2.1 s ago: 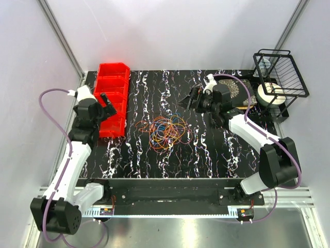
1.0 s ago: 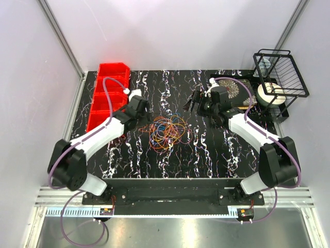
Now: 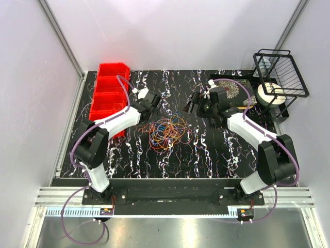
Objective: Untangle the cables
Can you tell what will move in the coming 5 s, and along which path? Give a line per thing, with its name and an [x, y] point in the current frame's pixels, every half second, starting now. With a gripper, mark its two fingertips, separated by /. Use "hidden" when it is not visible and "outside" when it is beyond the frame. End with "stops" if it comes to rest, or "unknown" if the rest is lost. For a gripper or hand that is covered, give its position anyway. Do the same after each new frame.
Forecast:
blue cable: [165, 127] [165, 127] [165, 127] [165, 127] [165, 127] [165, 127] [161, 117] [155, 98] [154, 105] [156, 104] [159, 103]
left gripper: [161, 109]/[155, 119] [165, 109]/[157, 120] [160, 95]/[154, 106] [161, 101]/[155, 111] [164, 110]/[157, 119] [164, 113]/[158, 121] [162, 105]/[160, 108] [159, 85]/[157, 87] [156, 98]/[154, 99] [159, 94]/[157, 96] [161, 93]/[159, 94]
right gripper: [183, 110]/[190, 114] [182, 111]/[189, 115] [182, 111]/[189, 115] [182, 111]/[189, 115] [182, 112]/[189, 116] [181, 113]/[188, 116] [181, 113]/[188, 116] [181, 113]/[188, 117] [180, 114]/[187, 118] [167, 117]/[174, 121] [162, 116]/[169, 120]

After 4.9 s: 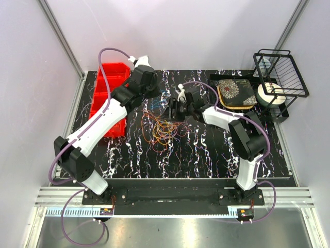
blue cable: [158, 103] [161, 102] [164, 90] [158, 84] [127, 86] [114, 91] [104, 94] [99, 101] [100, 104] [97, 91] [101, 103]
left gripper: [160, 93]/[158, 95] [162, 92]/[160, 94] [163, 74]/[161, 77] [154, 48]/[152, 50] [124, 61]/[122, 63] [105, 68]/[103, 70] [97, 72]/[96, 74] [95, 82]/[93, 84] [93, 87]/[92, 89] [87, 76]/[85, 78] [93, 89]/[92, 91]
right gripper: [163, 115]/[170, 120] [156, 117]/[164, 120] [157, 120]/[164, 123] [157, 121]/[164, 124] [157, 119]/[164, 122] [159, 117]/[166, 121] stops

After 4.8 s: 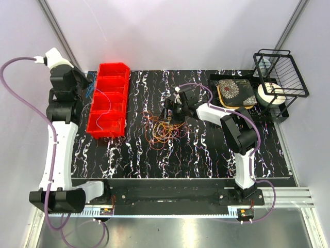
blue cable: [98, 99] [104, 110] [109, 118] [110, 117] [113, 120] stops
left gripper: [91, 83]/[89, 85] [96, 98]/[95, 99] [102, 109]/[100, 110] [107, 107]/[104, 110] [114, 105]/[108, 111] [120, 105]/[112, 111] [122, 106]/[113, 111] [120, 109]/[113, 112] [119, 112]/[112, 116] [120, 117]/[111, 121] [117, 119]/[110, 122]

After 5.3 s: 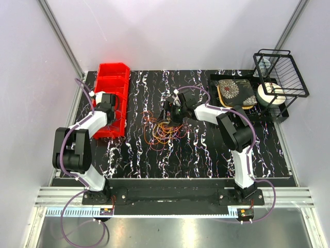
blue cable: [112, 121] [112, 121] [109, 120] [105, 121] [106, 121] [109, 122] stops
orange cable: [160, 129] [160, 129] [160, 129] [160, 129] [160, 129] [160, 129] [160, 128] [166, 125] stops
yellow cable: [165, 132] [165, 132] [165, 132] [165, 132] [165, 132] [165, 132] [165, 132] [172, 129] stops
pink cable: [168, 134] [168, 134] [168, 134] [168, 134] [168, 134] [168, 134] [168, 134] [175, 132] stops
left gripper: [115, 120]/[110, 123] [113, 120]/[109, 123] [112, 117]/[108, 120] [110, 118]/[104, 121] [110, 122]/[101, 126] [112, 115]/[102, 120] [125, 110]/[117, 116] [146, 109]/[138, 113] [151, 101]/[143, 106] [151, 101]/[143, 106] [149, 104]/[144, 107]
right gripper: [158, 120]/[166, 122] [157, 120]/[165, 122] [157, 120]/[165, 122] [157, 120]/[164, 122] [156, 119]/[164, 122] [156, 119]/[164, 122] [158, 118]/[165, 121] [167, 115]/[174, 119] [167, 114]/[174, 118] [166, 114]/[173, 118] [163, 113]/[171, 117]

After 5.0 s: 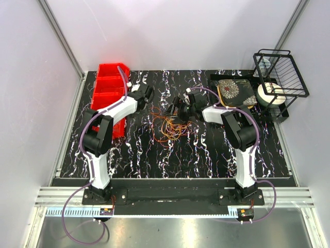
dark brown cable: [159, 118] [159, 117] [141, 104] [116, 86] [106, 75] [81, 40] [73, 24] [77, 28] [87, 31] [87, 38] [87, 56]
left gripper: [149, 104]/[144, 107] [149, 103]/[147, 104] [127, 86]/[125, 88] [95, 66]/[93, 67] [85, 59]/[83, 61] [66, 31]/[64, 33] [64, 19]/[62, 21] [74, 23]/[71, 25] [82, 27]/[80, 29] [85, 35]/[83, 37] [87, 55]/[85, 57]
right gripper: [163, 113]/[171, 117] [163, 113]/[171, 117] [162, 112]/[170, 116] [162, 112]/[170, 116] [161, 113]/[170, 116] [167, 113]/[175, 116] [175, 114]/[182, 117] [175, 114]/[181, 117] [173, 114]/[180, 117] [171, 114]/[178, 117] [170, 113]/[177, 116]

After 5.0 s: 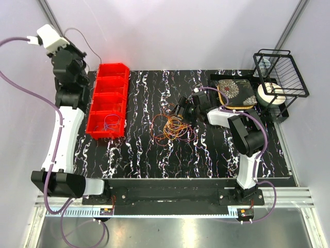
dark brown cable: [86, 54] [100, 74] [108, 79] [112, 84] [110, 93] [108, 95] [106, 97] [105, 99] stops
left gripper: [86, 54]/[84, 56] [99, 74]/[97, 76] [110, 72]/[108, 74] [113, 76]/[111, 78] [112, 86]/[110, 88] [105, 90]/[103, 92] [99, 95]/[97, 97] [99, 101]/[97, 104] [102, 97]/[98, 102] [107, 82]/[101, 89] [121, 78]/[113, 84]

